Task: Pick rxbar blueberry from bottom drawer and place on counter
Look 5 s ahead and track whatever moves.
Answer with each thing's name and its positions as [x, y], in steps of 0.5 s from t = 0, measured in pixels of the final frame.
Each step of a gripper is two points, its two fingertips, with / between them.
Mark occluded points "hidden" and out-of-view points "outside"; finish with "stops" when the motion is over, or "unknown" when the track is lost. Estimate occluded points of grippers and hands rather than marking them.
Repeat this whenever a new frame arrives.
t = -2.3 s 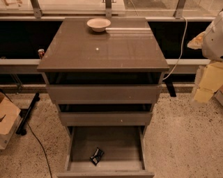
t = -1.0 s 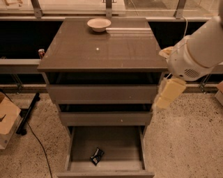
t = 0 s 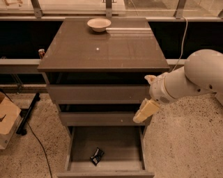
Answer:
robot gripper: [145, 77]/[135, 121] [140, 88]/[131, 129] [136, 98]/[126, 137] [133, 106]/[124, 142] [131, 114]/[121, 147] [127, 119]/[117, 150] [121, 125]/[111, 153] [116, 130]/[107, 157] [115, 131]/[106, 157] [114, 132]/[104, 157] [111, 132]/[102, 157]

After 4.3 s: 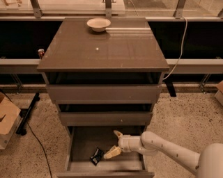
dark blue snack bar: [97, 156] [97, 156] [97, 156] [97, 156] [97, 156] [97, 156] [97, 157] [98, 157] [99, 157] [101, 155] [107, 153]
robot gripper: [114, 131]/[105, 157] [112, 132]/[102, 157] [110, 134]/[100, 158] [107, 137]/[98, 161] [105, 140]/[95, 163] [103, 143]/[93, 164] [102, 145]/[91, 159] [98, 149]/[93, 157] [97, 150]/[95, 155] [99, 148]/[99, 151] [106, 147]/[105, 150]

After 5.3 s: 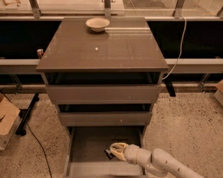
dark blue snack bar: [112, 152] [118, 144] [126, 132] [129, 117] [130, 104] [127, 94] [121, 85] [116, 67] [111, 51] [108, 41] [108, 38]
robot gripper: [111, 146]/[110, 149] [117, 138]/[116, 141] [124, 126]/[123, 130] [126, 111]/[126, 115] [126, 98]/[126, 102] [124, 87]/[123, 91] [116, 78]/[116, 82] [111, 59]/[110, 63] [106, 42]/[105, 46] [103, 33]/[102, 37] [103, 30]/[102, 34]

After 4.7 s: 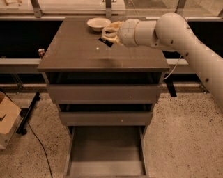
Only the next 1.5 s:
dark blue snack bar: [108, 39] [108, 38] [105, 47] [103, 56]
robot gripper: [103, 31]/[102, 35] [103, 30]/[102, 33] [104, 22]/[99, 41] [106, 14]/[97, 49]

